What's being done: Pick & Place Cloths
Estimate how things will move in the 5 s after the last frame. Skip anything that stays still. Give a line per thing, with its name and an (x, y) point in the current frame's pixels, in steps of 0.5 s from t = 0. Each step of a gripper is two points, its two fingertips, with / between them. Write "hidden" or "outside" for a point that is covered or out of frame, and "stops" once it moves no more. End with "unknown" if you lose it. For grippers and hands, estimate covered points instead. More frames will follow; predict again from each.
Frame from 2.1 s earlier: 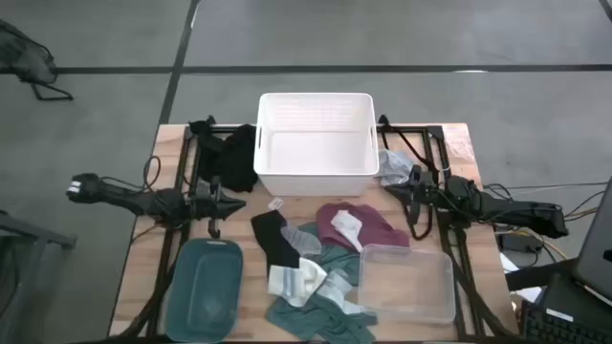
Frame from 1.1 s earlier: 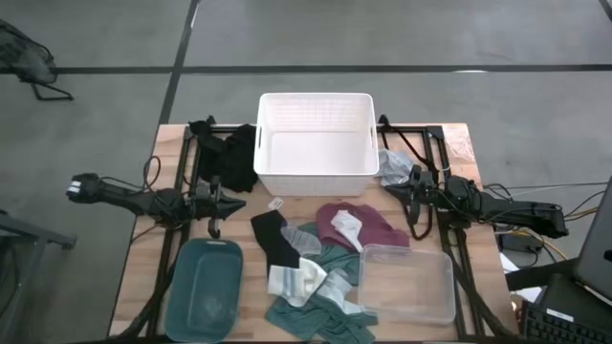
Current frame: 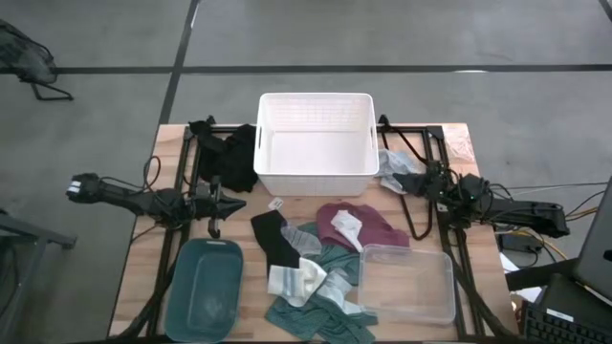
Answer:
robot's left gripper: (248, 206)/(248, 206) (248, 206)/(248, 206) (246, 201)/(245, 202) (229, 176)/(228, 176) (251, 206)/(253, 210) (281, 217)/(283, 229) (305, 230)/(307, 242) (306, 235)/(308, 244) (309, 237)/(309, 237) (299, 232)/(302, 241) (302, 232)/(304, 243)
robot's right gripper: (392, 175)/(392, 175) (391, 199)/(391, 199) (392, 187)/(392, 187) (386, 185)/(386, 185) (386, 183)/(386, 183) (386, 183)/(386, 183) stops

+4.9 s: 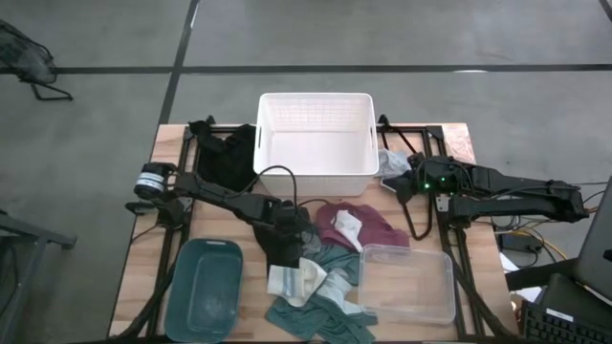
grey striped sock: (301, 241) (301, 241) (301, 241) (301, 241) (303, 241) (278, 255) (241, 280) (234, 281) (227, 283) stops
robot's left gripper: (301, 232)/(304, 244) (301, 242)/(301, 242) (306, 237)/(307, 239) (303, 244)/(306, 255) (306, 246)/(306, 247) (287, 250)/(288, 251) (214, 291)/(214, 291) (206, 288)/(211, 292) (206, 288)/(215, 295) (275, 254)/(282, 261) (291, 267)/(294, 276)
robot's right gripper: (382, 182)/(382, 182) (379, 182)/(379, 182) (378, 183)/(378, 183) (376, 184)/(377, 184) (376, 185)/(376, 185) (373, 196)/(373, 196) (372, 201)/(372, 201) (370, 201)/(370, 201) (368, 202)/(368, 202) (365, 201)/(365, 201) (363, 198)/(363, 198)

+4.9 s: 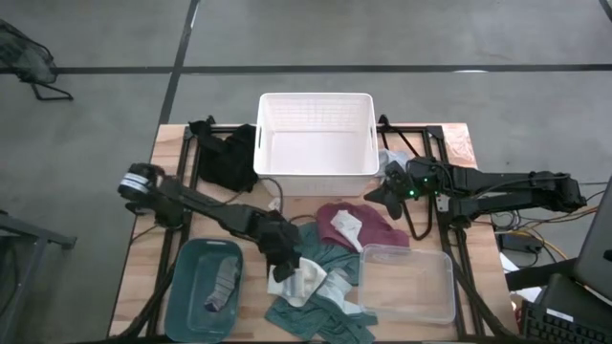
white sock with blue stripes: (296, 282) (296, 282) (279, 275) (242, 272) (191, 278) (215, 280) stops
robot's left gripper: (291, 266)/(294, 275) (293, 273)/(295, 278) (294, 274)/(294, 274) (243, 266)/(243, 266) (191, 271)/(192, 272) (201, 271)/(207, 274) (239, 246)/(246, 253) (277, 190)/(285, 196) (284, 181)/(291, 188) (284, 174)/(291, 182) (283, 169)/(291, 178)
robot's right gripper: (363, 198)/(363, 198) (363, 198)/(363, 198) (363, 196)/(363, 196) (361, 192)/(361, 192) (361, 190)/(361, 190) (364, 199)/(364, 199) (364, 215)/(366, 209) (355, 227)/(360, 218) (348, 228)/(353, 221) (347, 225)/(348, 225) (349, 209)/(349, 209)

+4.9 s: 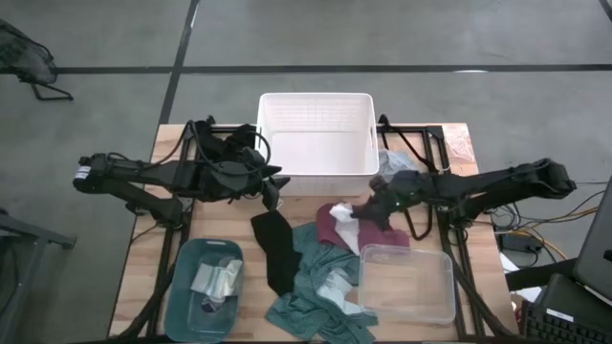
plain white sock: (346, 225) (329, 195) (308, 188) (288, 181) (260, 210) (232, 240) (212, 265) (201, 284) (202, 285) (205, 281) (211, 276)
robot's left gripper: (282, 168)/(290, 177) (300, 169)/(304, 179) (303, 163)/(305, 174) (303, 166)/(304, 171) (280, 174)/(280, 174) (232, 241)/(233, 241) (196, 295)/(196, 295) (189, 291)/(195, 296) (196, 293)/(206, 301) (195, 286)/(207, 294) (222, 266)/(227, 279)
robot's right gripper: (350, 215)/(350, 215) (335, 183)/(335, 183) (305, 168)/(305, 168) (292, 168)/(292, 168) (294, 162)/(294, 157) (296, 164)/(297, 152) (295, 165)/(296, 156) (297, 167)/(298, 160) (296, 176)/(297, 168) stops

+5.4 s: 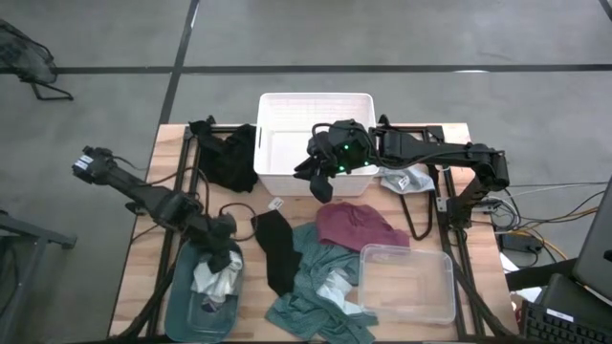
maroon cloth: (360, 227) (360, 227) (360, 227) (360, 227) (360, 227) (360, 227) (358, 227) (339, 226) (311, 219) (293, 208) (303, 209)
robot's left gripper: (222, 252)/(229, 266) (235, 230)/(247, 239) (270, 201)/(280, 209) (283, 165)/(291, 173) (279, 143)/(286, 153) (279, 143)/(285, 151) (280, 145)/(284, 149) (281, 144)/(284, 152) (268, 140)/(267, 153) (271, 143)/(271, 157) (271, 145)/(269, 158)
robot's right gripper: (294, 176)/(295, 172) (325, 194)/(326, 192) (338, 218)/(338, 217) (335, 235)/(335, 233) (330, 243)/(328, 232) (326, 241)/(327, 227) (326, 236)/(326, 234) (307, 226)/(307, 226) (296, 211)/(296, 211) (291, 191)/(291, 191) (305, 194)/(305, 194)

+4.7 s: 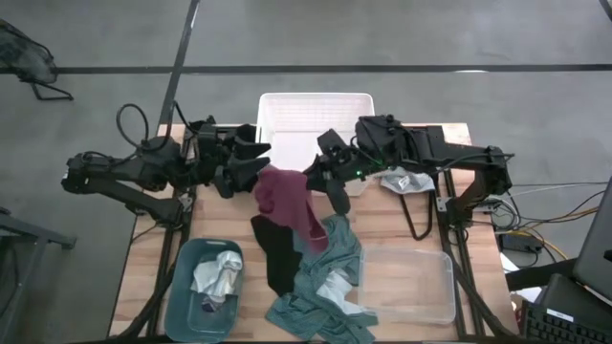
maroon cloth: (289, 204) (312, 212) (341, 230) (376, 250) (390, 257) (389, 258) (392, 267) (398, 276) (400, 279) (403, 281) (398, 280)
robot's right gripper: (293, 185)/(293, 185) (315, 199)/(315, 199) (347, 221)/(347, 221) (387, 244)/(387, 244) (401, 250)/(401, 250) (399, 252)/(399, 252) (401, 259)/(401, 259) (411, 276)/(411, 276) stops

